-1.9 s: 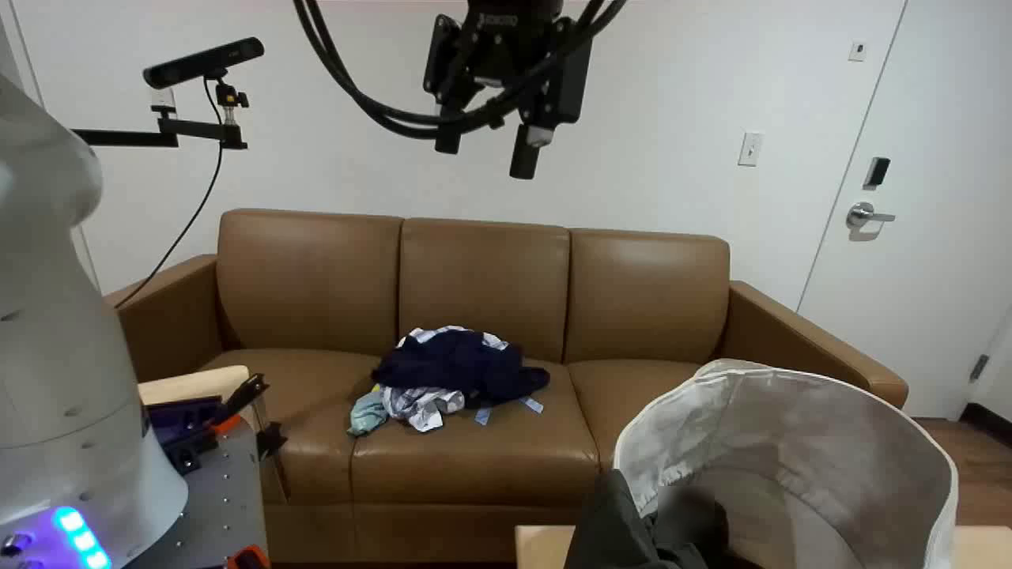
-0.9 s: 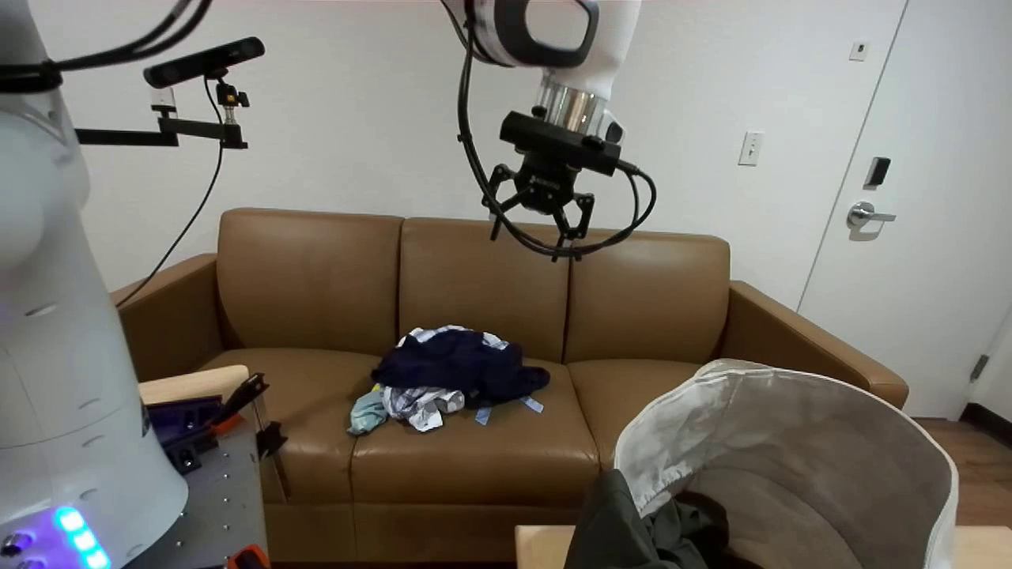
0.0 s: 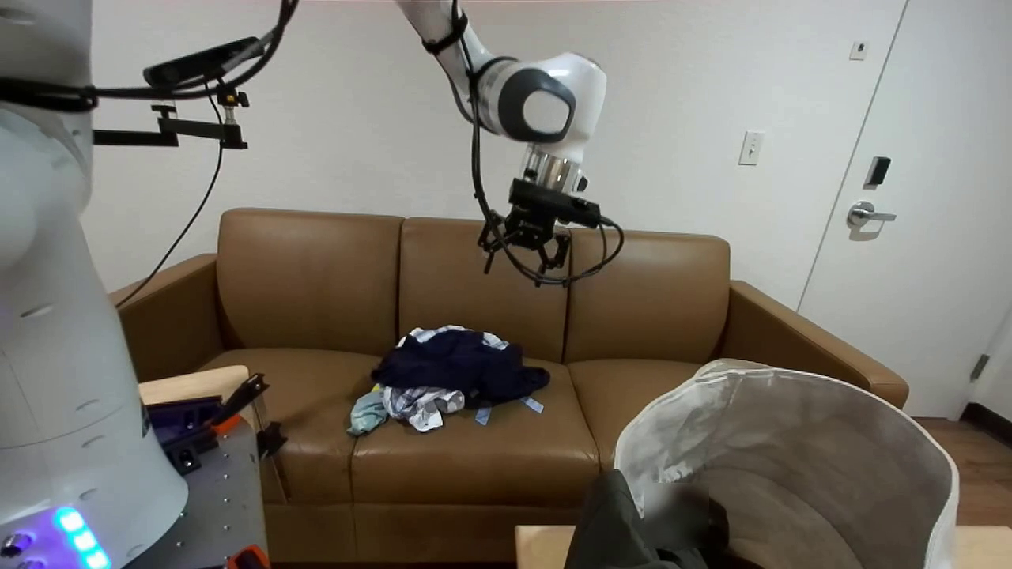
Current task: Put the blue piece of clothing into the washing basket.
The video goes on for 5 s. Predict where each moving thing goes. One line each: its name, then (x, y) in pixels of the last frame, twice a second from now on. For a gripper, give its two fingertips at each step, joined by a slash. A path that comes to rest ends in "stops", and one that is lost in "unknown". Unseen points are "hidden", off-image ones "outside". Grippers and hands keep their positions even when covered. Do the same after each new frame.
gripper: (535, 285)/(488, 273) (504, 337)/(466, 335) (486, 355)/(456, 364) (492, 354)/(464, 365) (469, 382)/(450, 392) (462, 381)/(455, 385) (478, 368)/(476, 369) (494, 338)/(493, 339) (495, 340)/(492, 342) (498, 318)/(485, 326) (465, 336)/(442, 344)

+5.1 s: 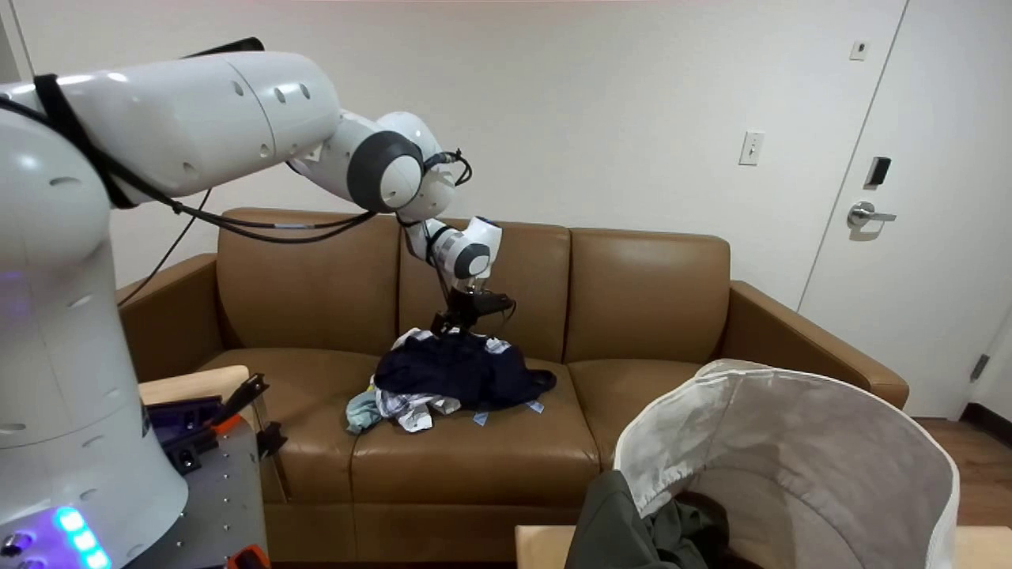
navy blue garment: (463, 371) (463, 373) (465, 374) (470, 373) (488, 365) (525, 337) (561, 295) (565, 286) (648, 192) (690, 139) (726, 94)
plaid shirt: (440, 382) (440, 382) (440, 382) (440, 382) (445, 377) (466, 368) (501, 360) (504, 359) (532, 427) (535, 445) (533, 456)
gripper: (461, 339)/(438, 346) (450, 356)/(428, 368) (448, 367)/(434, 378) (446, 370)/(442, 373) (478, 347)/(476, 348) (544, 279)/(543, 281) (566, 217)/(564, 218) (573, 220)/(572, 221) (656, 104)/(654, 106) outside outside

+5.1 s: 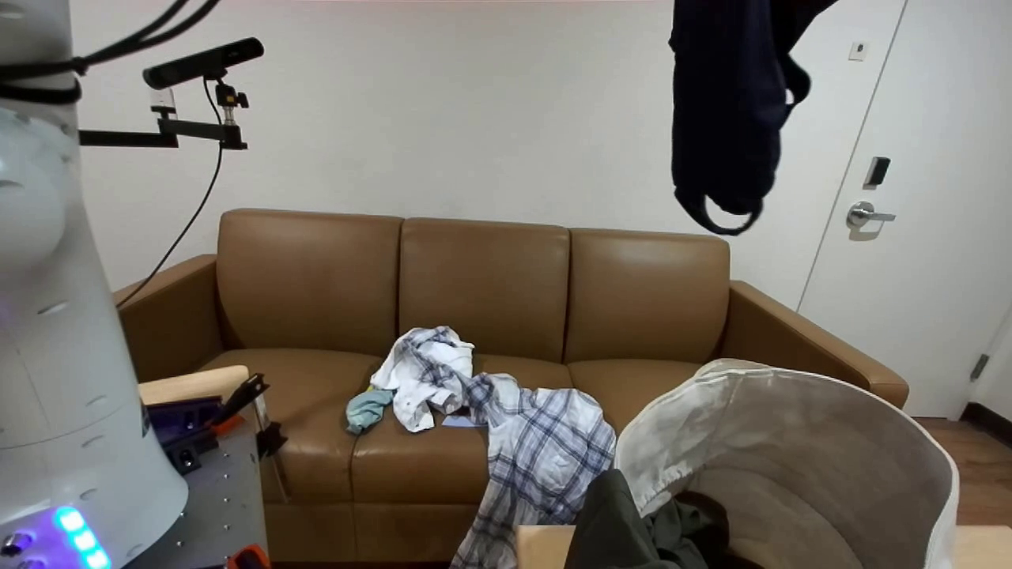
navy blue garment: (735, 82) (715, 119) (694, 155) (677, 197) (707, 313) (719, 311) (760, 315) (777, 361) (757, 427) (737, 493) (731, 523)
gripper: outside outside outside (741, 16)/(733, 20) (751, 147)/(742, 149) (750, 139)/(741, 141) (824, 120)/(816, 123) (816, 308)/(808, 308) (793, 457)/(785, 454) (751, 478)/(744, 474) (779, 478)/(738, 452)

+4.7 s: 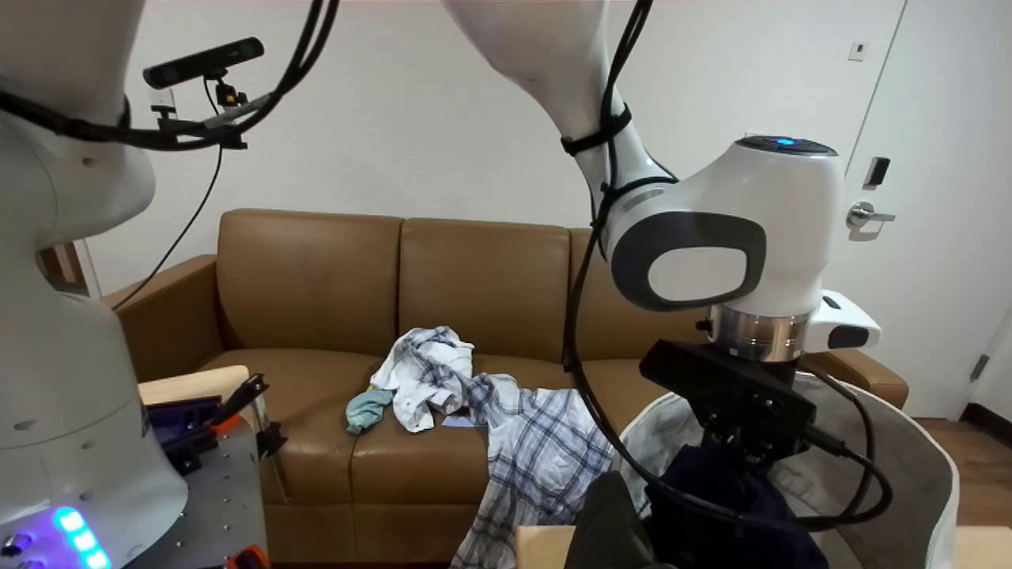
navy blue garment: (731, 515) (731, 527) (731, 539) stops
gripper: (741, 470)/(728, 462) (828, 460)/(763, 427) (857, 240)/(744, 244) (663, 139)/(600, 151) (587, 190)/(536, 188) (563, 237)/(517, 235) (530, 323)/(490, 318) (536, 315)/(496, 315) (524, 360)/(489, 361) (506, 391)/(475, 391) (497, 408)/(468, 407)

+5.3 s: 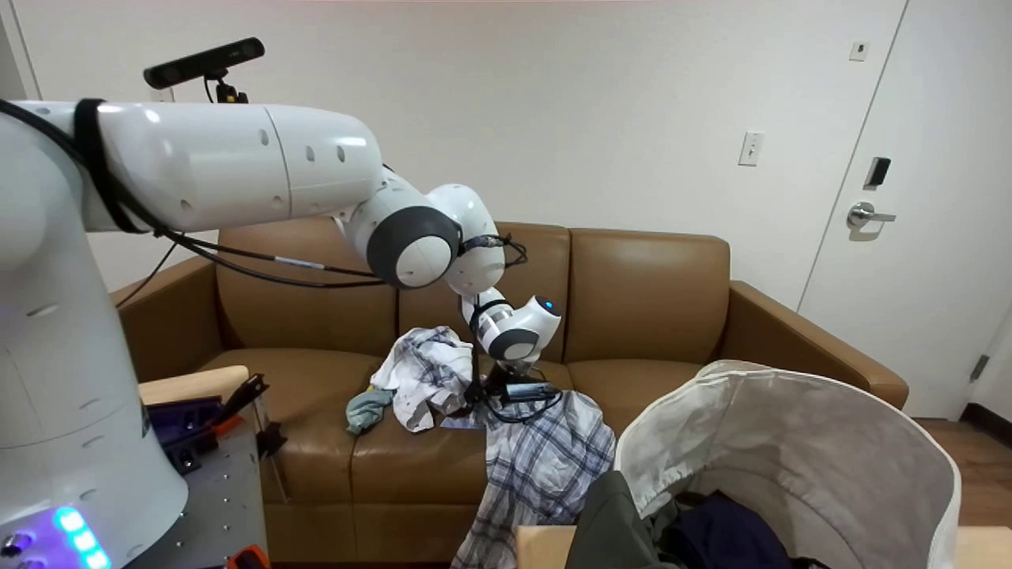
plaid shirt: (531, 460) (531, 460) (532, 461) (533, 462) (534, 460) (546, 439) (571, 389) (581, 355) (580, 305) (577, 260) (561, 306)
gripper: (497, 409)/(469, 411) (501, 413)/(486, 417) (501, 409)/(498, 409) (517, 393)/(515, 394) (516, 392)/(514, 393) (551, 362)/(548, 363) (595, 274)/(593, 276) (592, 267)/(590, 268) (593, 181)/(592, 183) (577, 122)/(576, 125) (578, 203)/(577, 205)

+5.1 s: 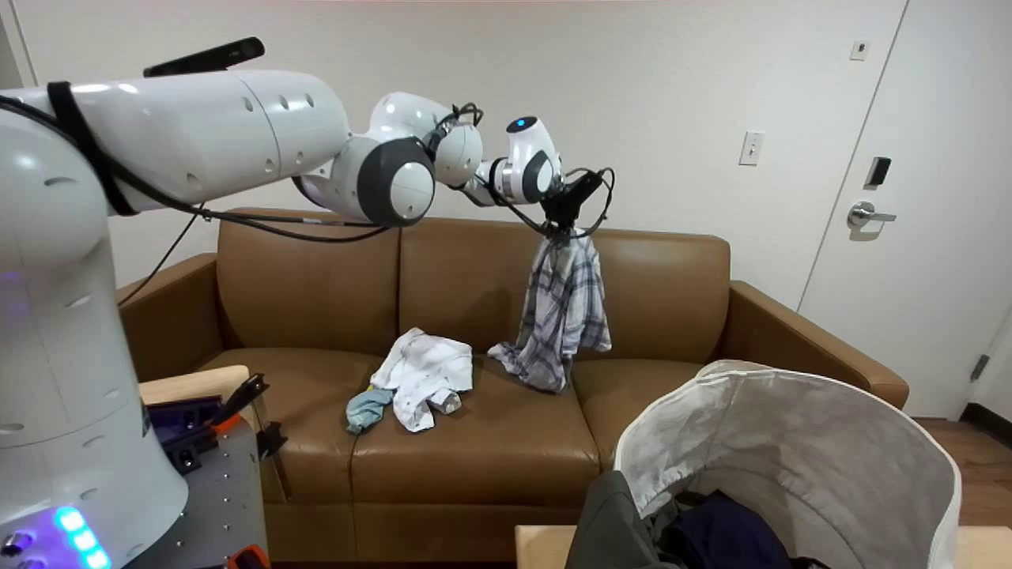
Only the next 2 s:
plaid shirt: (557, 318) (543, 351) (533, 373) stops
gripper: (572, 235)/(571, 236) (538, 313)/(536, 314) (513, 349)/(511, 349) (514, 354)/(501, 355) (565, 317)/(536, 323)

